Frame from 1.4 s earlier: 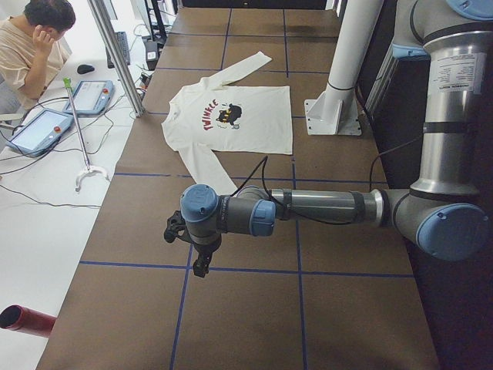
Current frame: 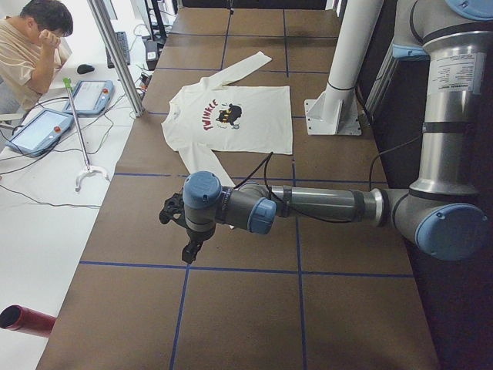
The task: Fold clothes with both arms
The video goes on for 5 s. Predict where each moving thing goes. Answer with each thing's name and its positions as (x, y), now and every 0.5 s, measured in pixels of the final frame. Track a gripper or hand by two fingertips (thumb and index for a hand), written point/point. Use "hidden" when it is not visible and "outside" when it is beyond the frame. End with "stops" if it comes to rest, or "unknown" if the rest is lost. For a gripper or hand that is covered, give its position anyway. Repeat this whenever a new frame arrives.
hand on the left: (49, 34)/(45, 29) (53, 34)/(50, 30) (56, 35)/(55, 31) (60, 35)/(60, 32) (59, 36)/(60, 32) stops
robot's right gripper: (231, 15)/(229, 11) (235, 31)/(234, 28) (241, 47)/(242, 44) (247, 57)/(249, 53) (255, 56)/(256, 52) (258, 56)/(259, 52) (258, 56)/(259, 52) (258, 55)/(258, 55) (256, 53)/(256, 53) (239, 54)/(240, 54) (214, 52)/(215, 52)

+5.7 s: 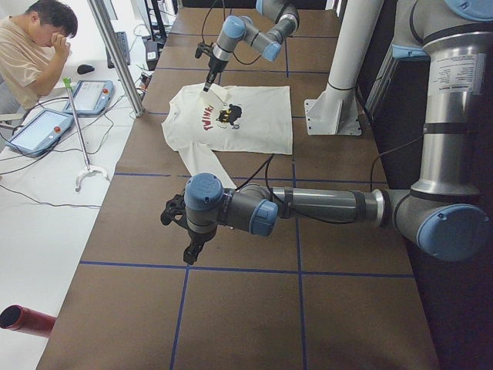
hand on the left: (56, 39)/(55, 34) (56, 38)/(57, 33) (56, 37)/(59, 33) (56, 36)/(61, 32) (53, 36)/(58, 33) (55, 38)/(61, 35) (57, 39)/(64, 35) (59, 40)/(67, 36) (58, 39)/(67, 35) (54, 35)/(63, 31) (51, 34)/(58, 29)
robot's left gripper: (194, 258)/(209, 234) (196, 261)/(211, 236) (197, 260)/(211, 236) (166, 226)/(186, 206) (169, 198)/(192, 182) (209, 194)/(227, 179) (236, 207)/(251, 194) (247, 216)/(261, 203) (248, 220)/(261, 209) (249, 218)/(257, 210) (245, 210)/(247, 209)
robot's right gripper: (205, 89)/(205, 89) (202, 113)/(203, 112) (198, 118)/(201, 113) (190, 103)/(198, 93) (192, 71)/(196, 61) (202, 39)/(201, 31) (215, 25)/(213, 18) (219, 23)/(217, 17) stops

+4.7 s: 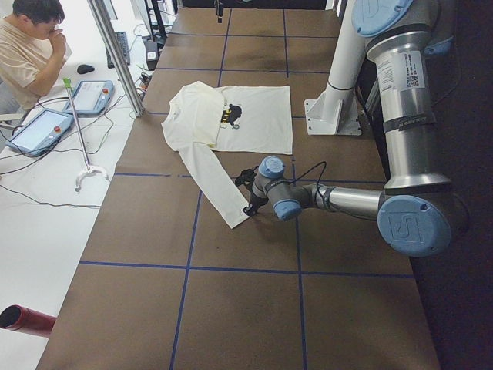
cream long-sleeved shirt with cat print: (222, 132) (223, 129) (224, 125) (225, 122) (226, 118) stops
hand on the left: (52, 34)/(61, 29) (50, 33)/(56, 28) (47, 33)/(51, 27) stops
robot's left gripper: (249, 215)/(254, 211) (238, 199)/(238, 199) (200, 161)/(200, 161) (180, 106)/(181, 106) (195, 72)/(196, 72) (213, 81)/(213, 80) (218, 73)/(219, 73) (213, 78)/(220, 68) (189, 93)/(200, 83) (158, 118)/(175, 111) (147, 131)/(167, 123)
robot's right gripper: (220, 23)/(217, 17) (220, 23)/(217, 16) (219, 23)/(217, 16) (220, 23)/(217, 16) (220, 23)/(218, 16) (220, 23)/(218, 16) (220, 23)/(218, 16) (218, 23)/(215, 16) (212, 32)/(208, 25) (210, 57)/(207, 47) (211, 82)/(208, 72)

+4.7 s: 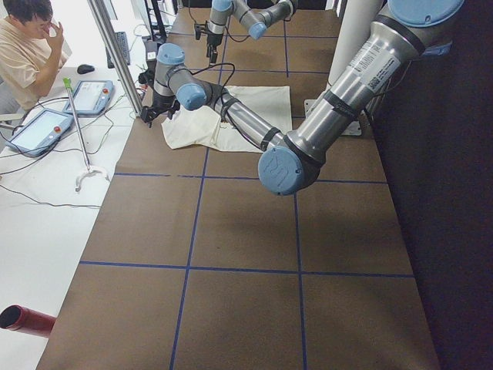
robot's right gripper: (211, 69)/(208, 59) (211, 92)/(209, 82) (214, 101)/(213, 93) (216, 104)/(214, 96) (218, 105)/(216, 97) (219, 105)/(217, 98) (219, 103)/(218, 100) (216, 99)/(216, 98) (214, 87)/(214, 87) (212, 82)/(212, 81) (211, 82)/(210, 77)

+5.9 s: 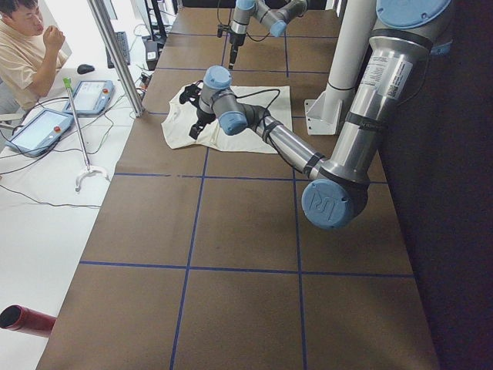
hand on the left: (48, 31)/(52, 27) (53, 37)/(59, 36) (59, 42)/(65, 46) (67, 49)/(73, 54) (78, 57)/(85, 60) (86, 62)/(92, 64) stops
robot's left gripper: (193, 138)/(207, 125) (237, 138)/(242, 123) (274, 142)/(274, 131) (287, 153)/(287, 142) (288, 154)/(288, 145) (289, 153)/(288, 145) (289, 154)/(288, 146) (289, 155)/(288, 146) (289, 155)/(289, 147) (289, 152)/(289, 149) (289, 151)/(289, 151)
robot's right gripper: (230, 70)/(230, 62) (256, 71)/(259, 67) (271, 75)/(274, 71) stops

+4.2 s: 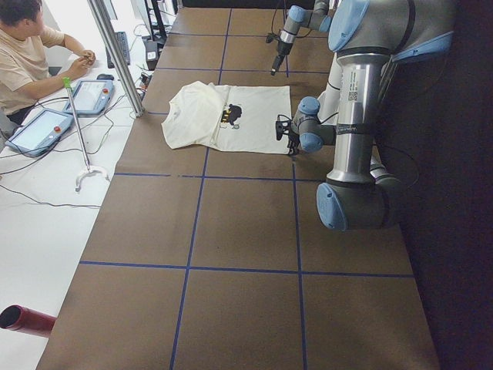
cream long-sleeved shirt with cat print: (227, 118) (227, 118) (227, 118) (227, 118) (227, 118) (226, 118) (226, 118) (229, 117) (236, 113) (243, 109) (237, 111)
robot's left gripper: (289, 155)/(289, 147) (289, 151)/(289, 150) (288, 150)/(288, 150) (285, 149)/(285, 148) (282, 148)/(282, 147) (281, 148)/(281, 147) (281, 148)/(281, 148) (281, 148)/(281, 148) (286, 132)/(286, 131) (299, 100)/(299, 100) (268, 96)/(268, 95)
robot's right gripper: (272, 75)/(276, 71) (272, 76)/(276, 71) (274, 77)/(278, 73) (279, 81)/(283, 78) (282, 85)/(285, 82) (284, 88)/(287, 84) (285, 89)/(288, 86) (287, 88)/(287, 88) (288, 72)/(288, 72) (296, 48)/(296, 48) (280, 43)/(280, 42)

